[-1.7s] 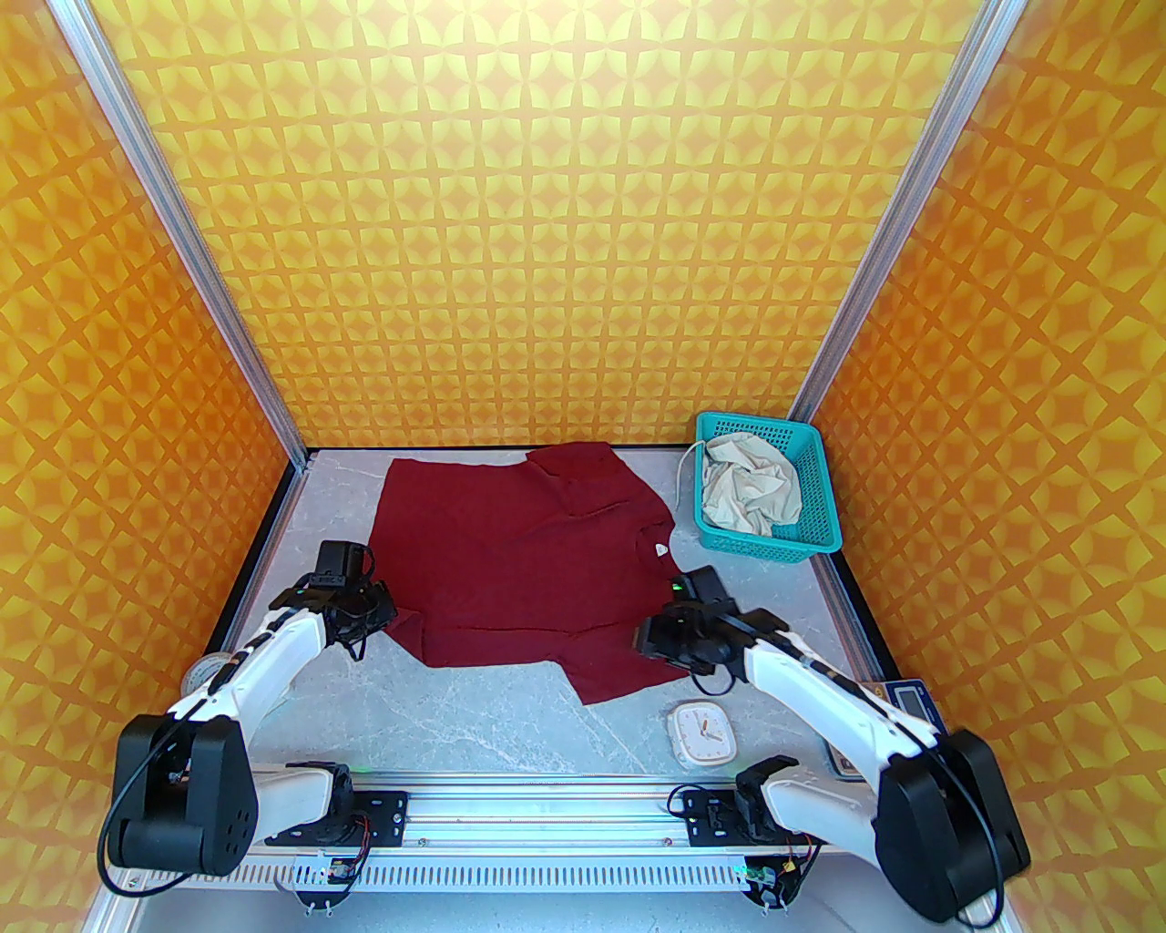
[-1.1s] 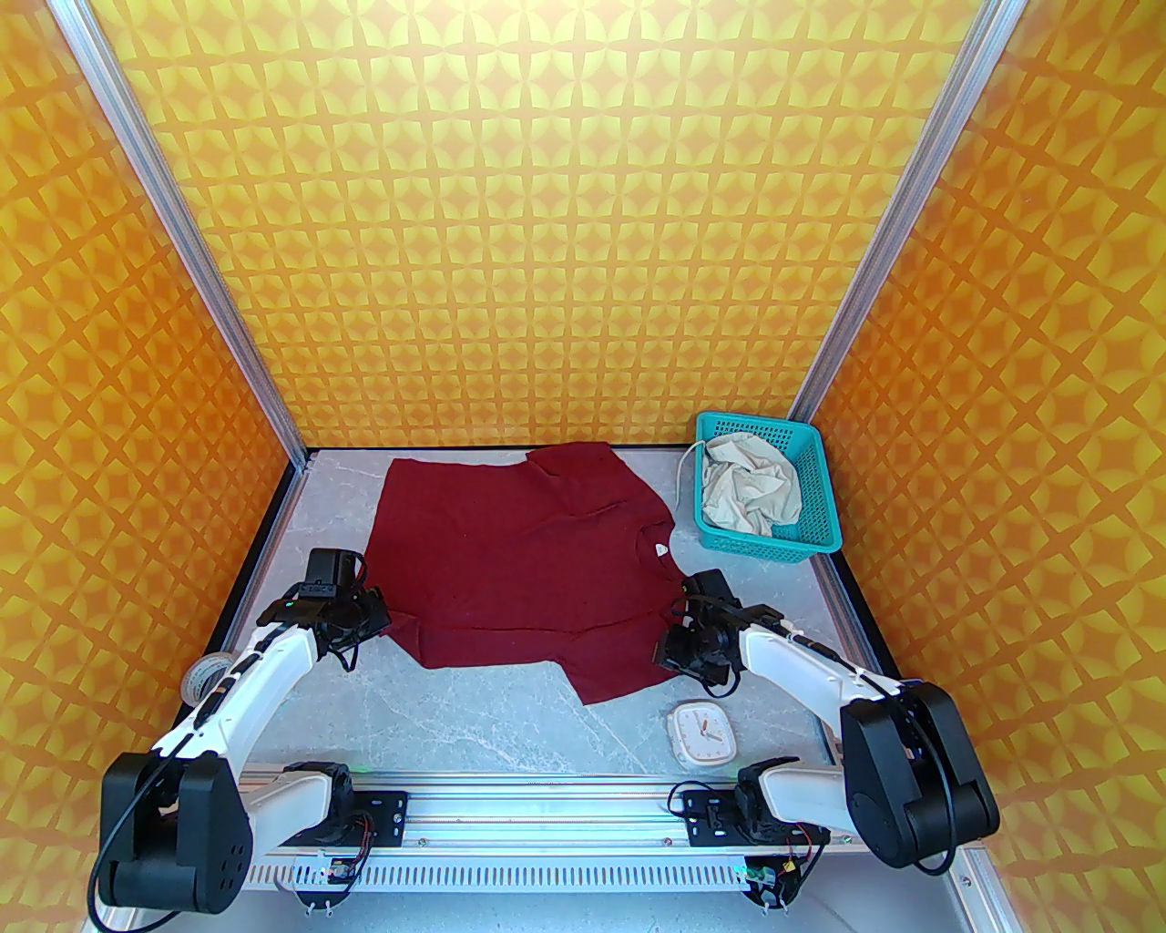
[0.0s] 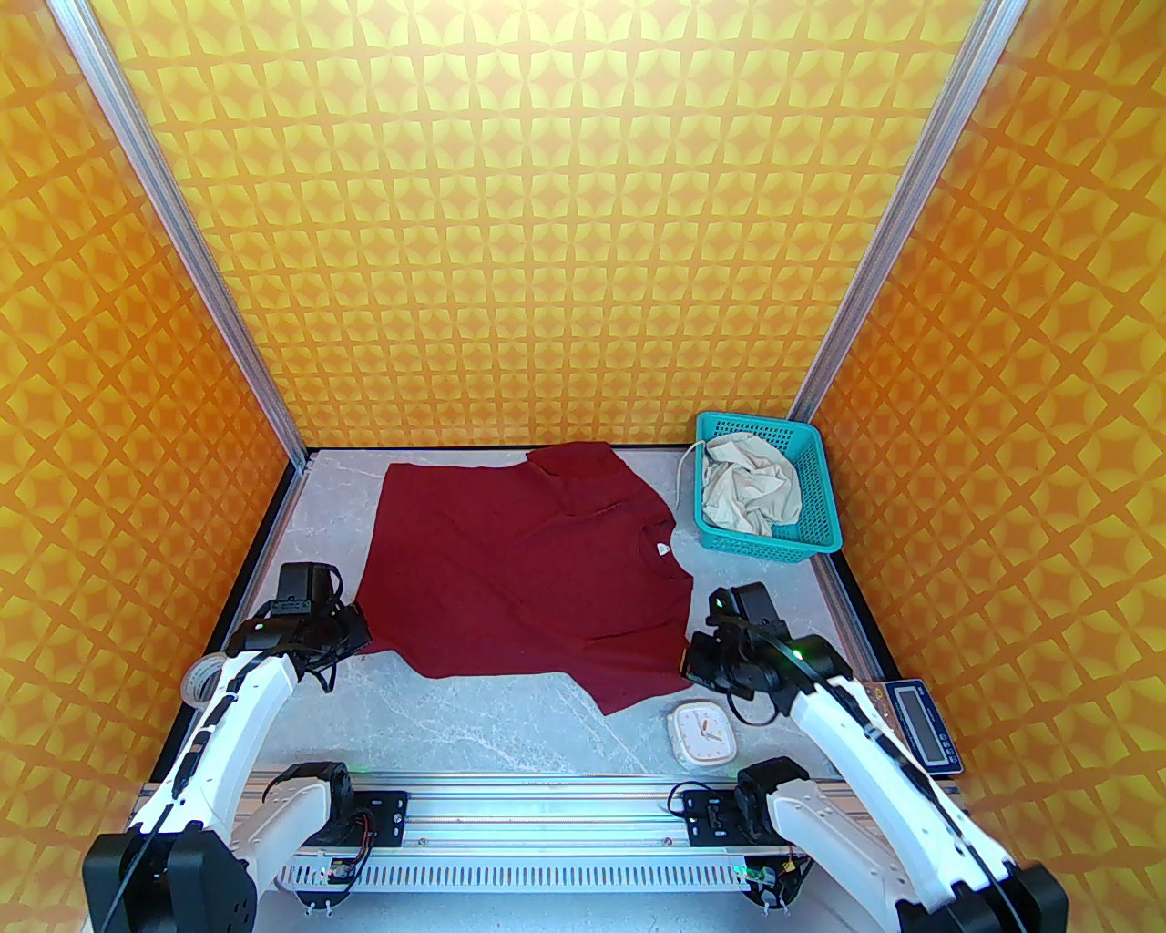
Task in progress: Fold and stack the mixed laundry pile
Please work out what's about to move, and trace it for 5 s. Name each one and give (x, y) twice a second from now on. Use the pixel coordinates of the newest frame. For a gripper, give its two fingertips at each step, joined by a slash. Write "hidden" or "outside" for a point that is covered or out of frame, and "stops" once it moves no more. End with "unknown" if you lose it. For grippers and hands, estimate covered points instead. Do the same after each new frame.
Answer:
dark red T-shirt: (530, 574) (530, 569) (530, 554) (530, 544) stops
left gripper: (366, 634)/(368, 641) (366, 612)/(368, 619) (363, 588)/(365, 595) (362, 578)/(364, 585) (368, 580)/(370, 587) (377, 584)/(379, 591) stops
right gripper: (683, 672)/(685, 665) (674, 633)/(676, 626) (661, 582)/(662, 574) (642, 542)/(644, 535) (626, 544)/(628, 537) (613, 563)/(616, 556) (600, 583)/(604, 576) (596, 582)/(600, 575) (594, 577)/(598, 570) (585, 557)/(589, 550) (574, 533)/(578, 526)

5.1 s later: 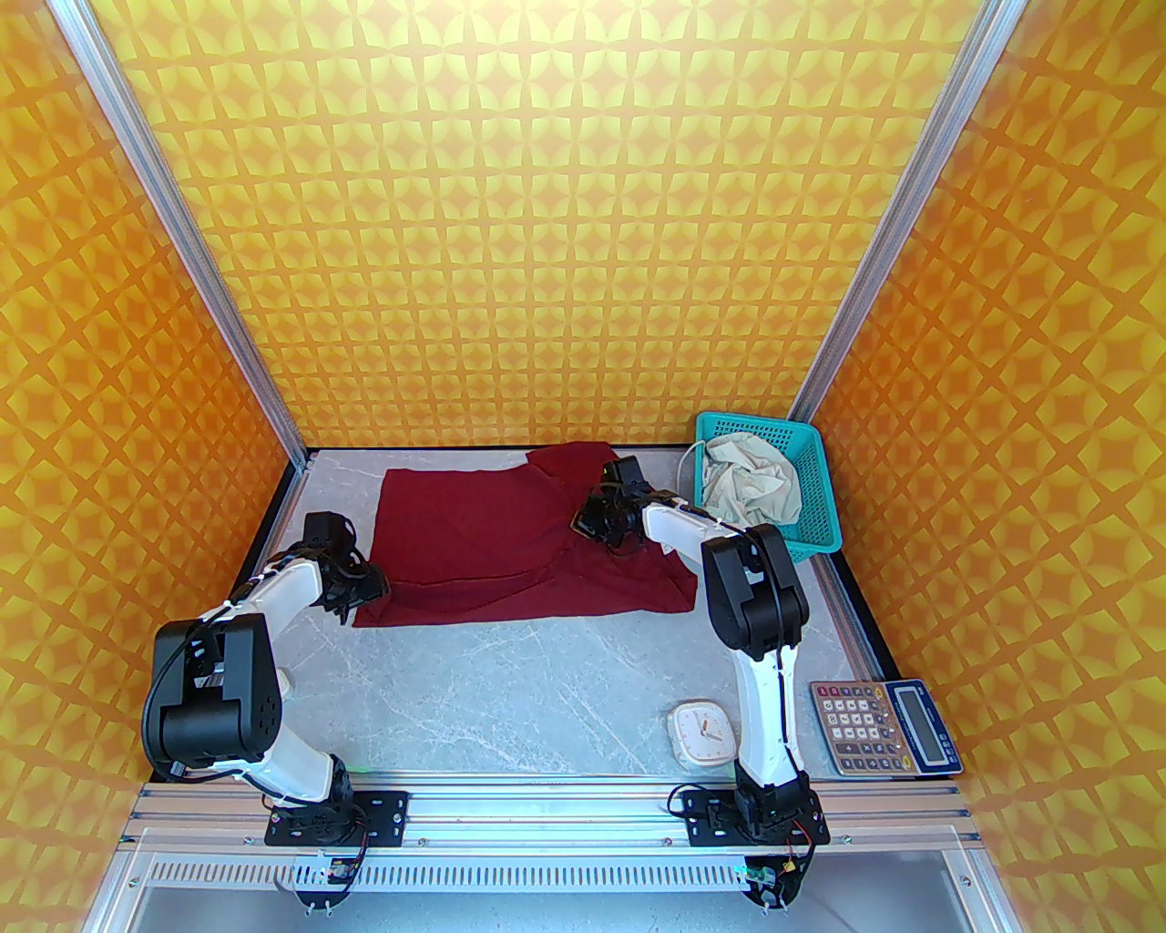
left gripper: (386, 583)/(388, 590) (386, 583)/(388, 590) (375, 565)/(377, 572) (375, 554)/(375, 569) (371, 551)/(371, 570) (384, 565)/(385, 585) (394, 583)/(396, 599) (390, 590)/(391, 598) (388, 582)/(390, 592) (396, 551)/(397, 570) (424, 565)/(424, 579)
right gripper: (572, 528)/(576, 521) (572, 528)/(576, 521) (572, 528)/(576, 521) (578, 527)/(581, 518) (571, 519)/(579, 503) (610, 551)/(619, 534) (657, 597)/(663, 582) (663, 589)/(666, 582) (672, 576)/(674, 567) (646, 575)/(649, 558) (607, 575)/(611, 563)

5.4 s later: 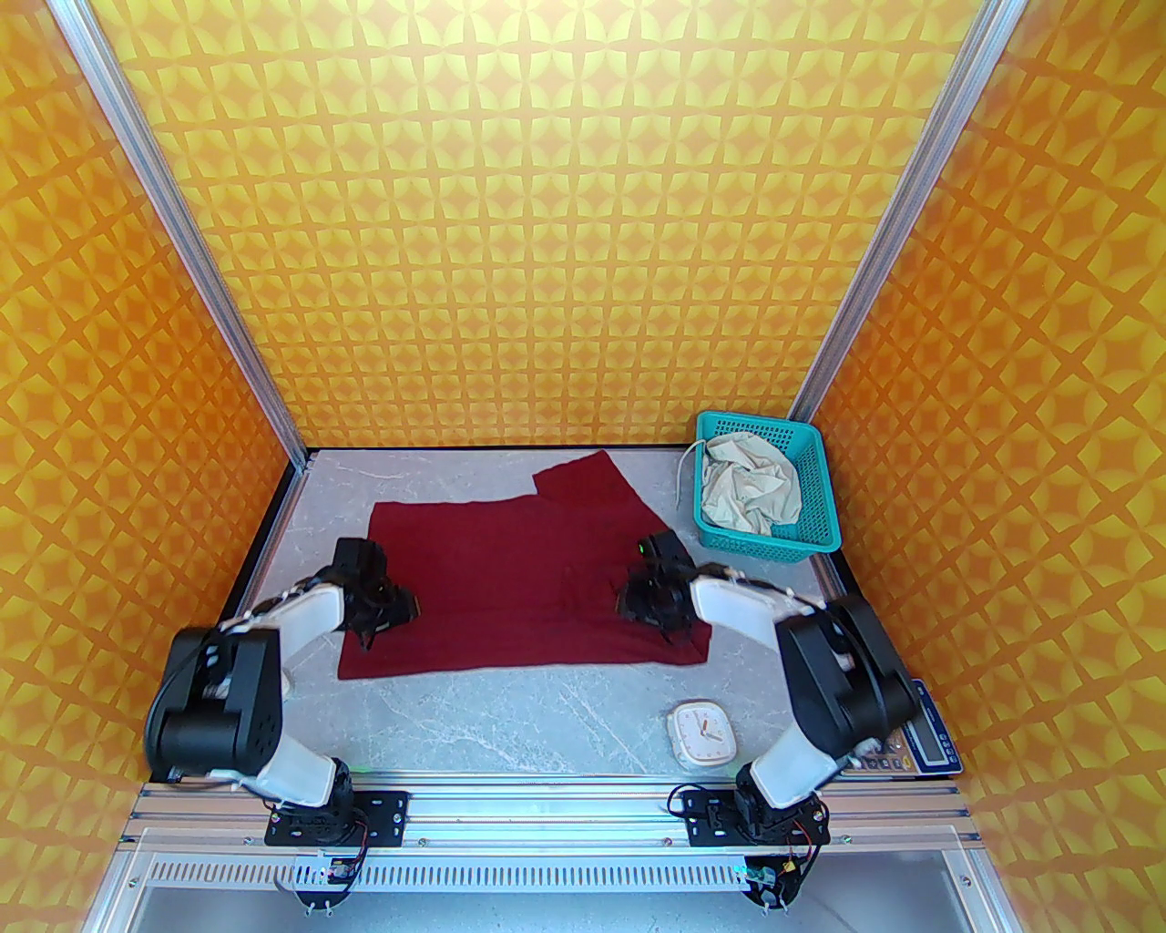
dark red T-shirt: (530, 578) (535, 591) (534, 596) (529, 610) stops
left gripper: (414, 600)/(415, 614) (417, 575)/(418, 591) (419, 588)/(420, 603) (412, 605)/(414, 620) (404, 544)/(403, 561) (401, 516)/(394, 531) (396, 521)/(388, 531) (392, 523)/(386, 529) (390, 524)/(385, 529) stops
right gripper: (618, 610)/(621, 598) (618, 600)/(621, 586) (599, 606)/(601, 592) (591, 628)/(593, 613) (598, 558)/(599, 540) (602, 515)/(604, 495) (602, 507)/(604, 490) (610, 505)/(612, 493) (618, 504)/(620, 495) stops

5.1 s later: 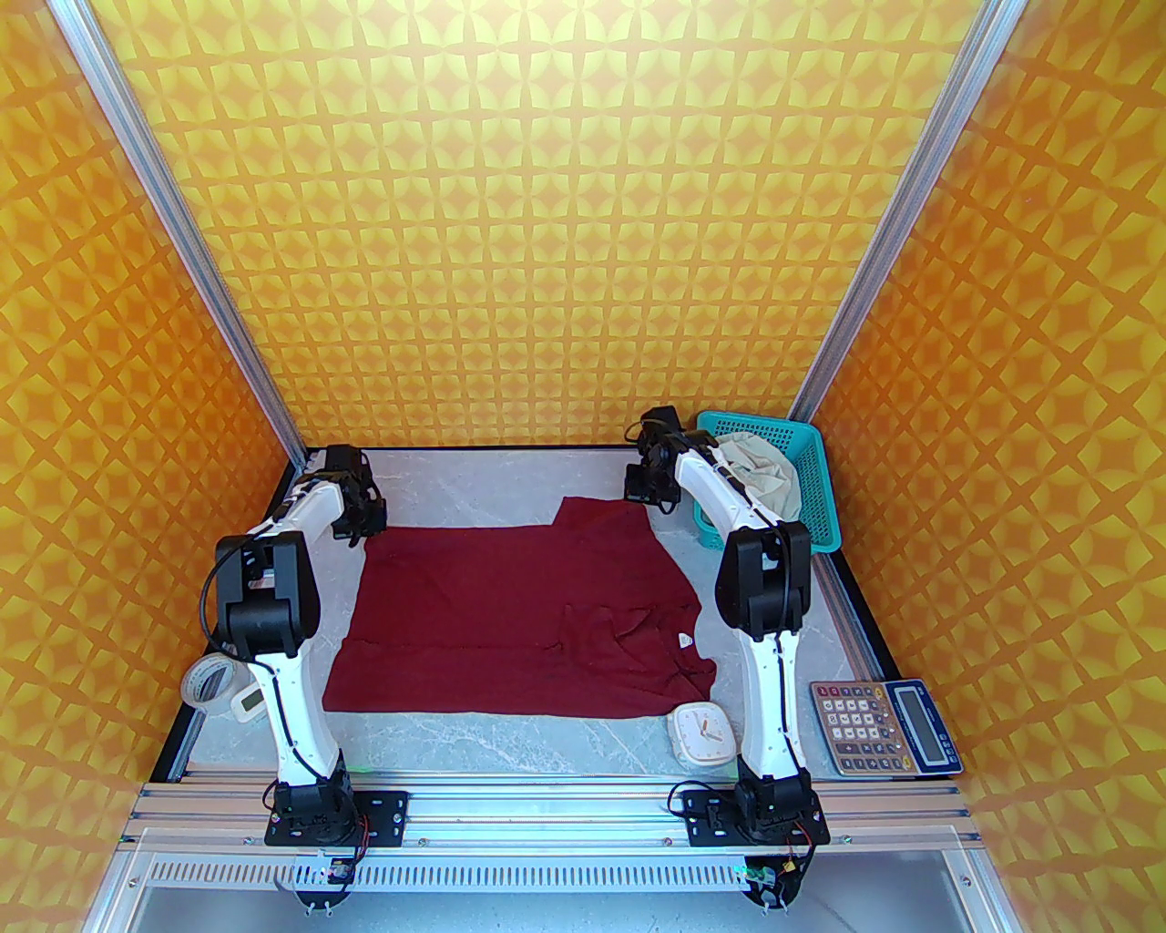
dark red T-shirt: (527, 614) (527, 619) (525, 628) (524, 635) stops
left gripper: (383, 527)/(379, 532) (375, 536)/(371, 542) (369, 549)/(367, 556) (378, 557)/(376, 565) (394, 559)/(392, 569) (410, 561)/(408, 573) (413, 563)/(411, 576) (411, 565)/(409, 578) (410, 567)/(408, 579) (402, 573)/(401, 584) (395, 578)/(393, 589)
right gripper: (627, 499)/(629, 492) (642, 511)/(644, 504) (655, 534)/(657, 527) (642, 552)/(644, 543) (614, 560)/(616, 549) (585, 569)/(587, 555) (581, 575)/(582, 561) (583, 580)/(584, 567) (585, 585)/(585, 574) (589, 598)/(591, 585) (593, 611)/(596, 596)

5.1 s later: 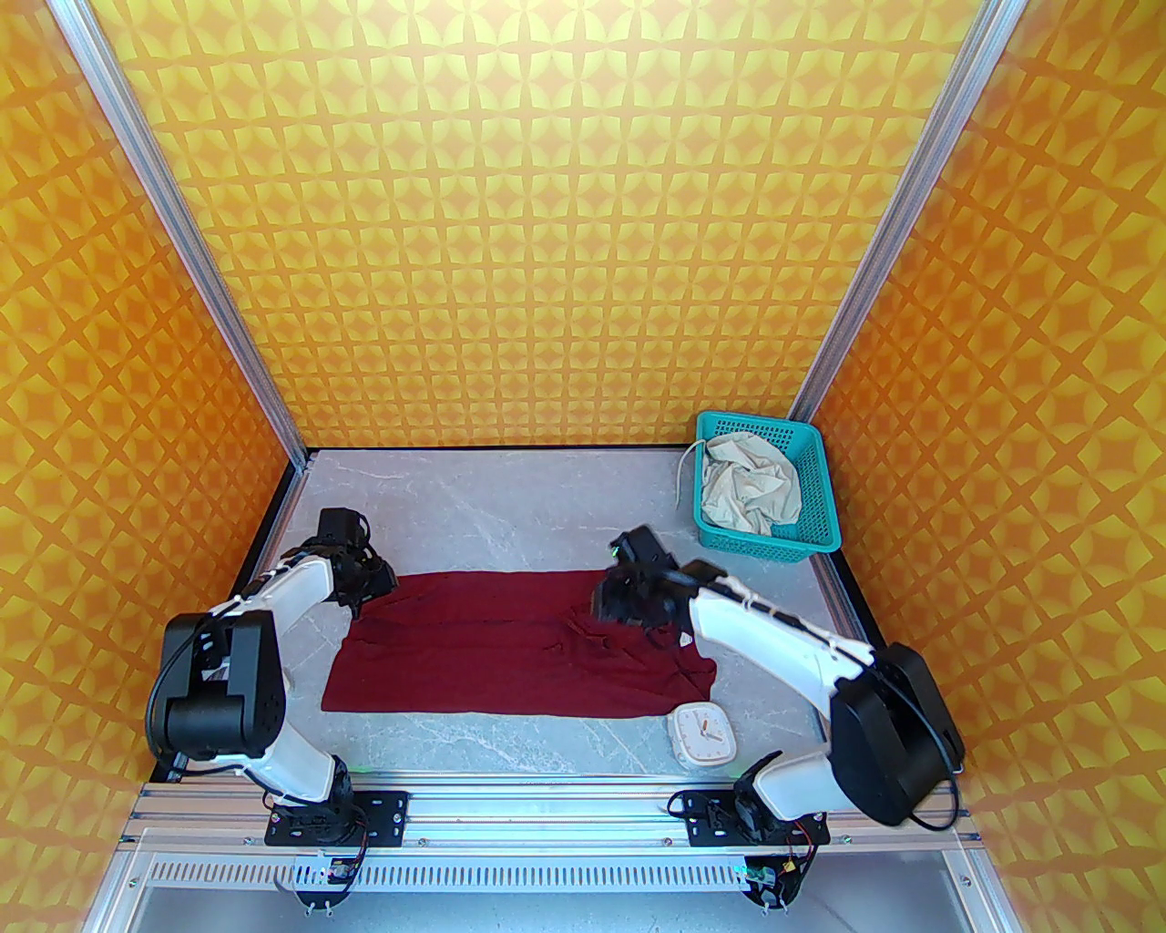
dark red T-shirt: (523, 643) (517, 643) (516, 643) (516, 642) (516, 642) (514, 640) (517, 639) (520, 638) (521, 633) (521, 632) (508, 616)
left gripper: (394, 579)/(392, 590) (378, 598)/(377, 609) (378, 600)/(376, 611) (382, 598)/(380, 609) (385, 596)/(384, 607) (384, 580)/(382, 591) (378, 565)/(376, 576) (368, 576)/(365, 587) (359, 560)/(357, 571) (391, 567)/(389, 580) (395, 598)/(393, 610)
right gripper: (594, 614)/(598, 598) (623, 620)/(625, 605) (637, 620)/(640, 605) (648, 619)/(652, 604) (659, 618)/(664, 602) (650, 613)/(657, 597) (643, 582)/(648, 569) (639, 578)/(641, 569) (641, 566)/(642, 555) (600, 601)/(602, 590) (566, 561)/(568, 550)

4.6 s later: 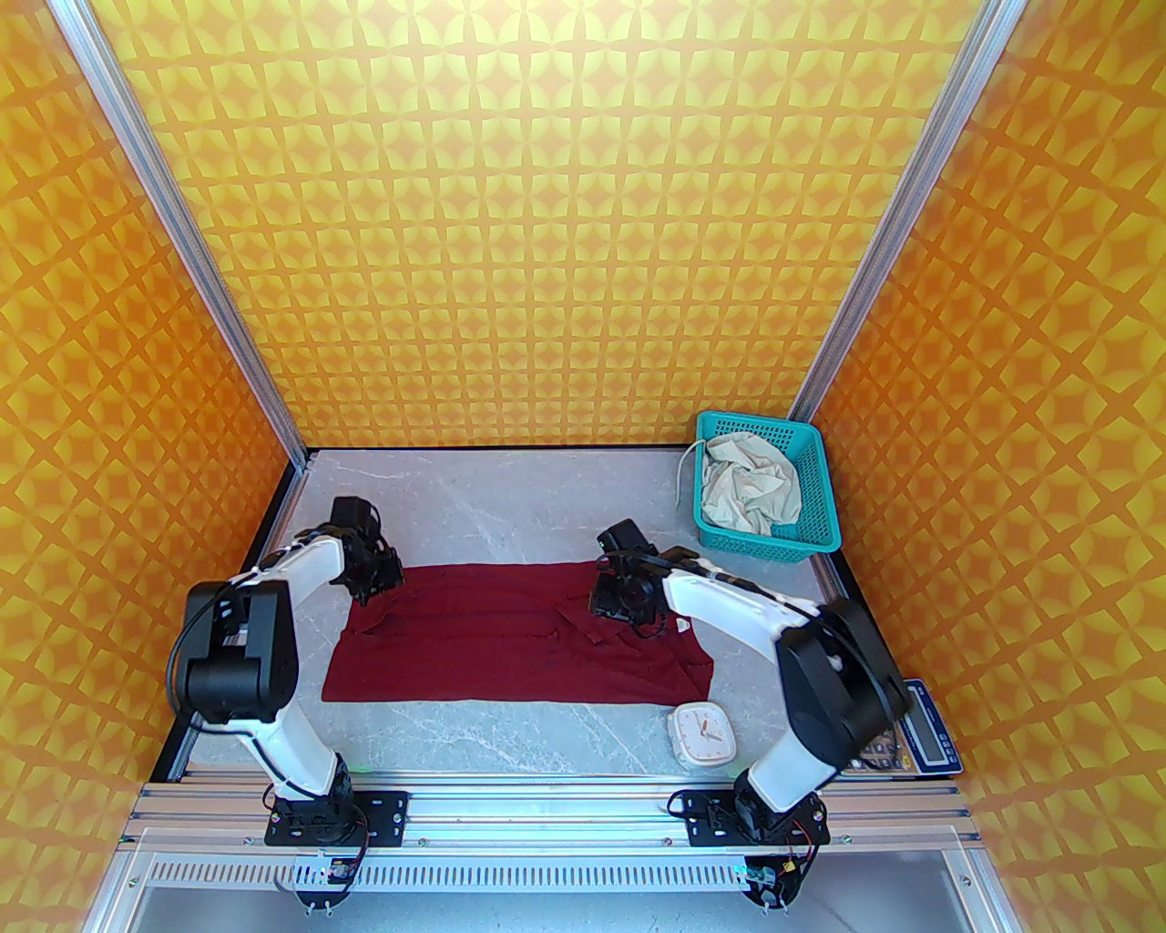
dark red T-shirt: (521, 632) (504, 613) (511, 613) (524, 617) (536, 621) (548, 625) stops
left gripper: (399, 570)/(397, 583) (394, 605)/(393, 617) (420, 657)/(416, 667) (449, 672)/(446, 685) (478, 676)/(475, 693) (507, 680)/(505, 702) (507, 617)/(505, 636) (507, 555)/(506, 570) (507, 492)/(507, 505) (508, 487)/(508, 499) (507, 497)/(507, 514)
right gripper: (590, 610)/(592, 600) (560, 548)/(562, 537) (538, 511)/(540, 500) (541, 507)/(543, 496) (550, 511)/(552, 500) (559, 514)/(561, 503) (561, 571)/(562, 559) (563, 628)/(562, 615) (565, 685)/(563, 671) (574, 703)/(572, 689) (596, 713)/(590, 692)

